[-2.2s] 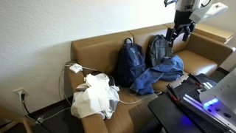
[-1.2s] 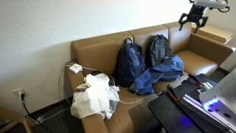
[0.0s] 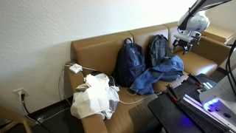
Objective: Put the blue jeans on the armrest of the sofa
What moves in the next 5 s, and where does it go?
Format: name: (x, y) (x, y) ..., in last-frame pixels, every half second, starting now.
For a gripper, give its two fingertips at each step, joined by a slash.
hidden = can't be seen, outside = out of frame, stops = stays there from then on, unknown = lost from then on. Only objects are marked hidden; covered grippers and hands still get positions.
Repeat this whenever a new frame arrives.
blue jeans: (159, 74) (159, 74) (159, 74) (159, 74) (159, 74) (159, 74) (159, 73) (160, 70) (160, 66) (159, 64) (156, 63)
gripper: (183, 54)/(174, 50) (181, 53)/(173, 49) (175, 59)/(170, 54) (171, 59)/(167, 54) (173, 63)/(169, 58) (168, 65)/(166, 61) (167, 63)/(166, 62) (171, 54)/(170, 53) (172, 45)/(171, 44) (169, 43)/(168, 41) (160, 39)/(158, 37)

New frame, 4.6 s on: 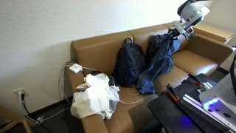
blue jeans: (159, 63) (155, 63) (150, 64) (141, 69) (135, 72) (132, 73) (113, 59) (104, 46) (111, 65) (119, 85) (119, 87)
gripper: (167, 41)/(166, 40) (158, 39)/(156, 37) (155, 42)/(153, 41) (135, 49)/(133, 48) (130, 51)/(128, 50) (125, 57)/(123, 56) (107, 29)/(104, 27) outside (106, 35)/(104, 33) (116, 64)/(114, 63) (118, 69)/(116, 68)

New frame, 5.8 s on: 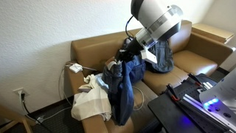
blue jeans: (119, 89) (120, 91) (121, 85) (109, 57) (107, 57) (112, 72) (119, 83) (119, 81) (115, 83) (116, 85) (116, 87)
gripper: (117, 66)/(115, 65) (120, 68)/(118, 68) (118, 58)/(116, 58) (102, 19)/(99, 19) (93, 5)/(90, 5) (97, 40)/(94, 40) (110, 59)/(108, 60) (111, 53)/(108, 53) (103, 61)/(101, 61) (107, 64)/(104, 63) (113, 61)/(105, 61)

